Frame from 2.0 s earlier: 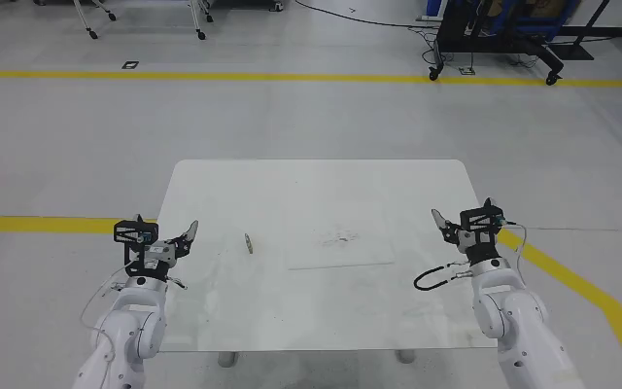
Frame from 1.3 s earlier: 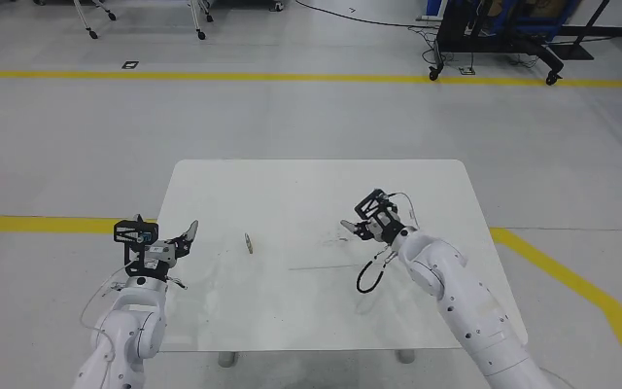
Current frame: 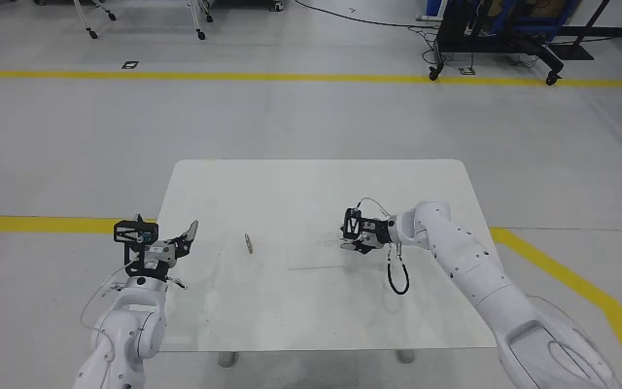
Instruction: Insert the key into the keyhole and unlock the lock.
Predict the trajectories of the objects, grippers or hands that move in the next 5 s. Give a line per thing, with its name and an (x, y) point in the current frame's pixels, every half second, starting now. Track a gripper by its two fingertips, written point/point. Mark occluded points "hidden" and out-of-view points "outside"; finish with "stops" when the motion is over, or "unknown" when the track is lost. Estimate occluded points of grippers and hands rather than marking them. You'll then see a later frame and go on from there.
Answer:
small silver key: (343, 239) hidden hidden (343, 220) (347, 215) (347, 213) (342, 208) (334, 209) (332, 206) (324, 215) (317, 219)
robot's left gripper: (140, 216)/(203, 223) (140, 216)/(203, 224) (140, 216)/(203, 224) (140, 216)/(203, 224) (140, 216)/(203, 224) (140, 216)/(203, 224) (156, 214)/(215, 223) (263, 207)/(273, 237) (296, 220)/(285, 238) (301, 221)/(291, 238) (307, 219)/(304, 225)
robot's right gripper: (341, 250)/(343, 230) (338, 244)/(339, 234) (338, 237)/(338, 237) (340, 220)/(340, 220) (344, 215)/(344, 214) (347, 204)/(348, 204) (346, 201)/(346, 201) (337, 201)/(337, 201) (336, 198)/(336, 198) (327, 206)/(327, 206) (319, 209)/(319, 209)

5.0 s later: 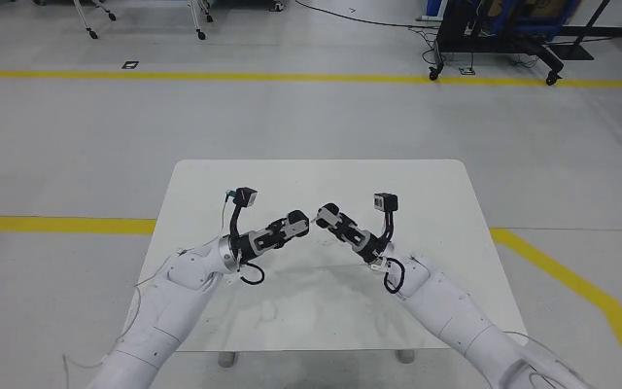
small silver key: (317, 219) (314, 222) (314, 224) (313, 224) (309, 219) (310, 223) (317, 248) (323, 261) (325, 264) (325, 262) (331, 252)
robot's left gripper: (307, 219)/(304, 225) (310, 221)/(310, 223) (312, 223)/(312, 223) (312, 223)/(312, 223) (305, 217)/(305, 217) (303, 216)/(303, 216) (312, 246)/(312, 246) (322, 264)/(322, 264) (323, 265)/(323, 265) (323, 264)/(323, 264) (306, 240)/(312, 254)
robot's right gripper: (319, 209)/(319, 209) (315, 212)/(315, 212) (316, 214)/(316, 214) (313, 216)/(313, 216) (319, 218)/(313, 213) (326, 223)/(316, 215) (343, 258)/(341, 233) (331, 266)/(331, 252) (325, 265)/(325, 260) (325, 264)/(325, 263) (335, 250)/(335, 249)

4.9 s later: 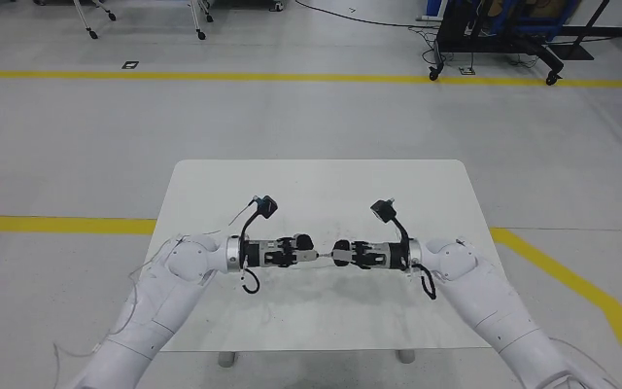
small silver key: (328, 255) (341, 240) stops
brass padlock: (249, 243) hidden (249, 243) (249, 243) (249, 243) (249, 242) (249, 241) (248, 240) (247, 238) (247, 234) (277, 222)
robot's left gripper: (313, 246)/(318, 257) (299, 235)/(306, 252) (225, 238)/(269, 263) (227, 243)/(263, 255) (240, 237)/(254, 239) (249, 240)/(254, 241) (248, 240)/(249, 240) (246, 237)/(253, 239) (247, 237)/(248, 237) (246, 231)/(247, 232) (275, 217)/(276, 217)
robot's right gripper: (331, 254)/(331, 254) (344, 240)/(344, 240) stops

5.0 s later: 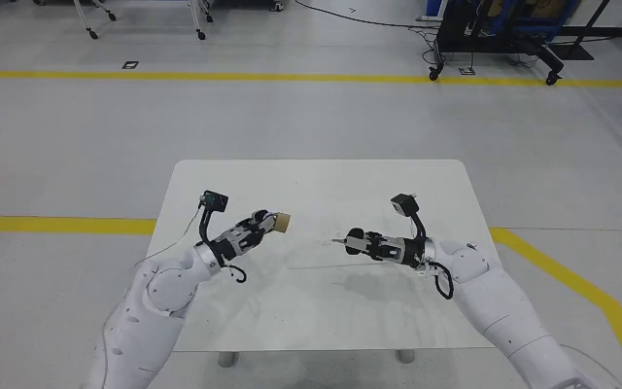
small silver key: (341, 240) (341, 240) (318, 215) (320, 205) (318, 209) (316, 212) (327, 211) (332, 212) (325, 216) (316, 220) (312, 221)
brass padlock: (277, 222) (282, 224) (280, 225) (296, 234) (293, 232) (289, 229) (295, 216) (296, 213) (299, 211) stops
robot's left gripper: (275, 217)/(276, 217) (278, 219)/(278, 219) (278, 219)/(277, 219) (294, 230)/(294, 229) (299, 226)/(299, 226) (296, 217)/(296, 216) (301, 210)/(301, 210) (304, 204)/(304, 204) stops
robot's right gripper: (344, 240)/(344, 240) (343, 240)/(343, 240) (321, 215)/(321, 215) (323, 206)/(323, 206) (308, 215)/(308, 215) (319, 213)/(319, 213) (327, 210)/(327, 210) (336, 213)/(336, 213) (325, 221)/(325, 221) (318, 221)/(318, 221) (315, 220)/(315, 220)

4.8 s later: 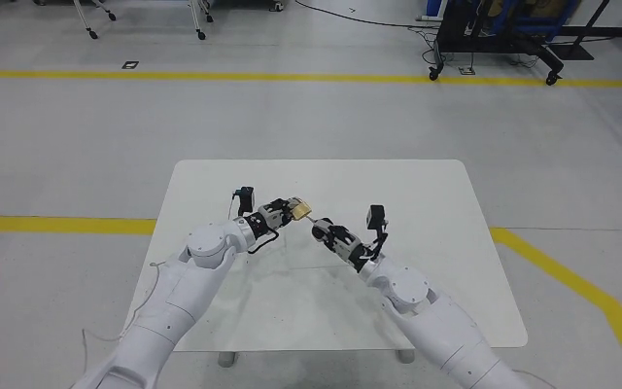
small silver key: (313, 221) (311, 220) (310, 219) (310, 213) (310, 213) (309, 217) (310, 217) (313, 218) (316, 219) (314, 234) (327, 242)
brass padlock: (299, 208) (302, 210) (303, 211) (302, 205) (302, 205) (302, 207) (303, 207) (305, 208) (307, 210) (309, 220) (321, 231)
robot's left gripper: (302, 200)/(302, 200) (304, 203)/(304, 202) (306, 204)/(306, 204) (304, 201)/(304, 201) (303, 194)/(303, 194) (305, 196)/(305, 196) (306, 197)/(306, 197) (311, 201)/(311, 201) (312, 202)/(312, 202) (313, 206)/(313, 206) (326, 219)/(326, 219)
robot's right gripper: (315, 221)/(315, 221) (316, 218)/(316, 219) (310, 220)/(310, 220) (314, 208)/(317, 229) (335, 209)/(310, 247) (313, 216)/(308, 226) (311, 219)/(310, 220) (314, 217)/(314, 218) (318, 218)/(317, 219) (373, 197)/(338, 233) (396, 195)/(353, 229)

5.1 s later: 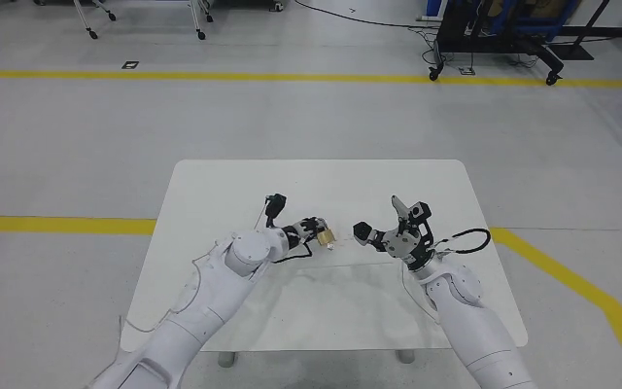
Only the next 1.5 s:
robot's left gripper: (325, 222)/(326, 222) (313, 234)/(331, 216) (295, 208)/(325, 196) (274, 186)/(305, 203)
robot's right gripper: (396, 195)/(353, 229) (396, 195)/(353, 229) (400, 192)/(356, 224) (536, 160)/(455, 165)

